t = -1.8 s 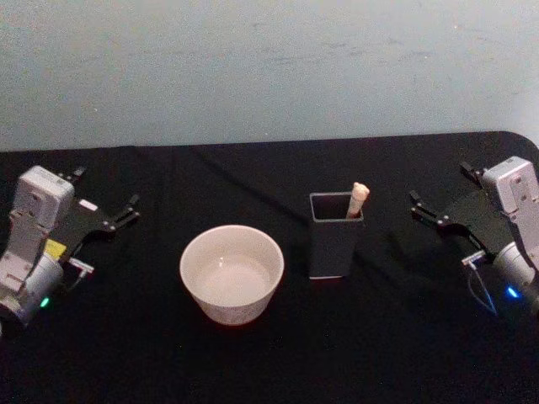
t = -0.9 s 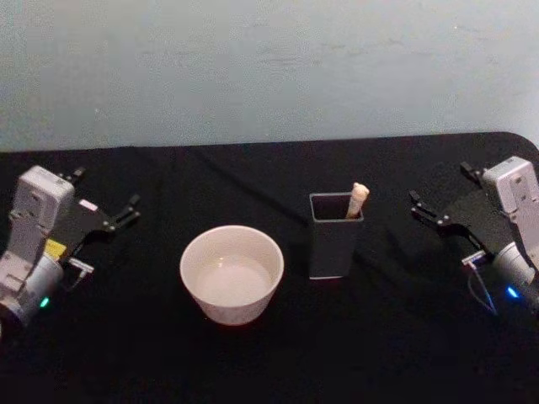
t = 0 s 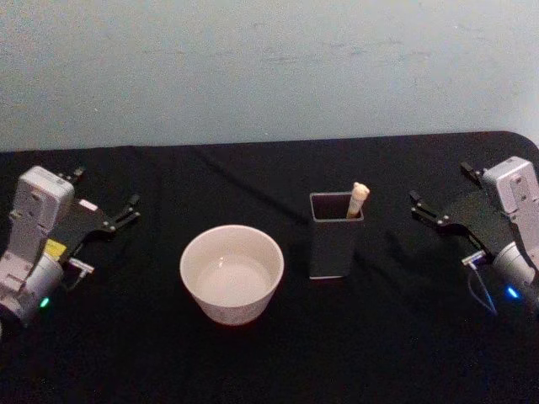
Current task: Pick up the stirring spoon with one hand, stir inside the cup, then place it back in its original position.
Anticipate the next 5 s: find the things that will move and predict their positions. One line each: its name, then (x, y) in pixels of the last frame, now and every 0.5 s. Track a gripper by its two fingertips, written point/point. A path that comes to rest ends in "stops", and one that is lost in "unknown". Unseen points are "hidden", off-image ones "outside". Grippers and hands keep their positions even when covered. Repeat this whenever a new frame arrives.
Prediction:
metal spoon with beige handle: (347, 226) (347, 226) (347, 226) (347, 226) (347, 226) (347, 226) (347, 226) (350, 210) (358, 172) (335, 154) (291, 161)
robot's right gripper: (417, 195)/(465, 168) (401, 210)/(447, 180) (366, 232)/(406, 197) (339, 217)/(378, 186) (331, 208)/(369, 177) (335, 204)/(366, 179) (345, 197)/(358, 187) (348, 192)/(357, 185) (360, 146)/(369, 139) (366, 91)/(375, 83) (288, 129)/(297, 120)

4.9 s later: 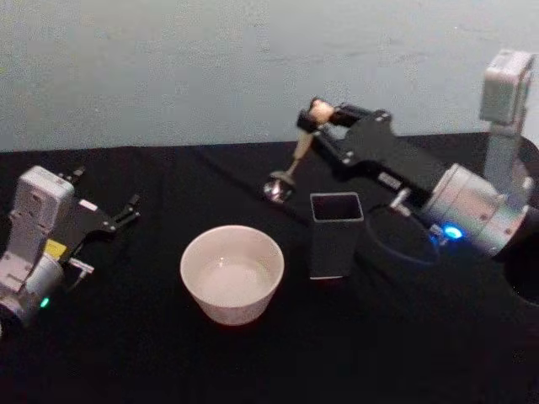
metal spoon with beige handle: (299, 151) (259, 197) (236, 229) (233, 244) (243, 245) (258, 254) (246, 273) (227, 260) (241, 239) (252, 246) (240, 259)
robot's right gripper: (305, 116)/(314, 108) (251, 173)/(259, 163) (229, 207)/(236, 196) (221, 222)/(228, 212) (237, 221)/(243, 211) (258, 226)/(264, 215) (242, 256)/(248, 244) (219, 235)/(225, 224) (236, 209)/(243, 199) (255, 216)/(261, 206) (231, 245)/(236, 234)

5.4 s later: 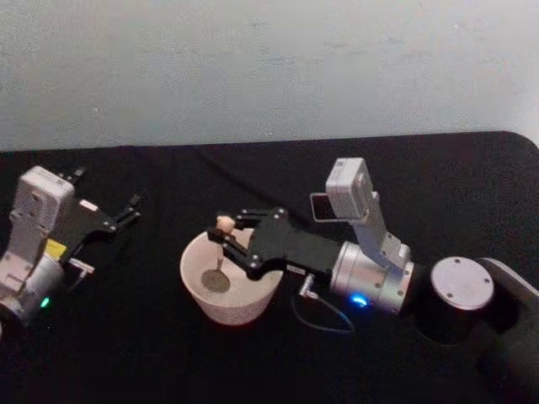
metal spoon with beige handle: (220, 254) (230, 241) (243, 235) (262, 242) (238, 274) (237, 256) (235, 238) (246, 237) (242, 250) (224, 269) (229, 237)
robot's right gripper: (213, 230)/(220, 219) (226, 208)/(233, 199) (234, 206)/(241, 197) (257, 218)/(264, 208) (234, 247)/(240, 236) (215, 226)/(221, 216) (228, 208)/(236, 199) (239, 208)/(247, 199) (246, 235)/(253, 224) (217, 244)/(224, 232) (223, 210)/(231, 201)

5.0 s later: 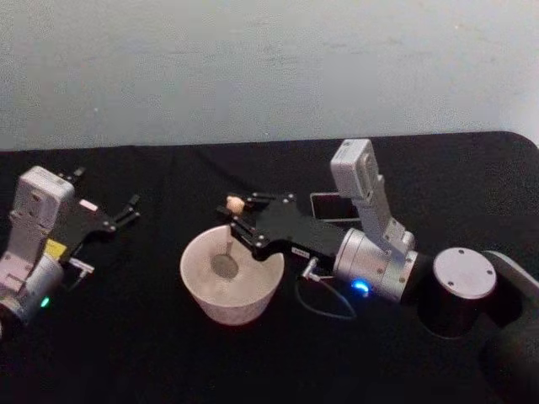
metal spoon with beige handle: (229, 237) (237, 233) (243, 214) (270, 170) (303, 154) (331, 164) (352, 176) (346, 193) (340, 210) (339, 216) (339, 219)
robot's right gripper: (223, 210)/(231, 201) (232, 206)/(239, 197) (236, 192)/(244, 182) (264, 136)/(272, 125) (326, 117)/(335, 106) (361, 126)/(371, 116) (352, 143)/(361, 134) (342, 161)/(351, 153) (340, 179)/(349, 173) (339, 188)/(348, 182) (339, 192)/(348, 186)

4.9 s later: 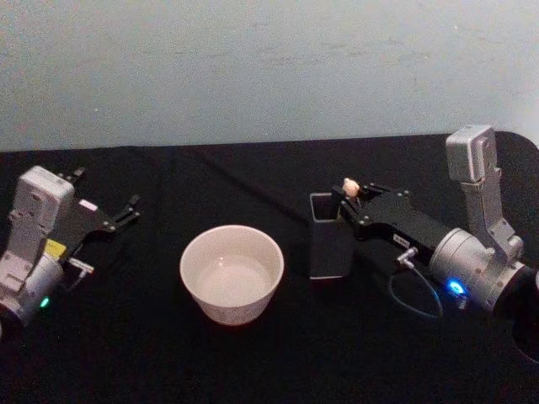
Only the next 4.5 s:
robot's right gripper: (339, 192)/(348, 186) (334, 193)/(351, 183) (324, 199)/(360, 176) (329, 164)/(373, 137) (396, 134)/(450, 113) (389, 204)/(438, 184) stops

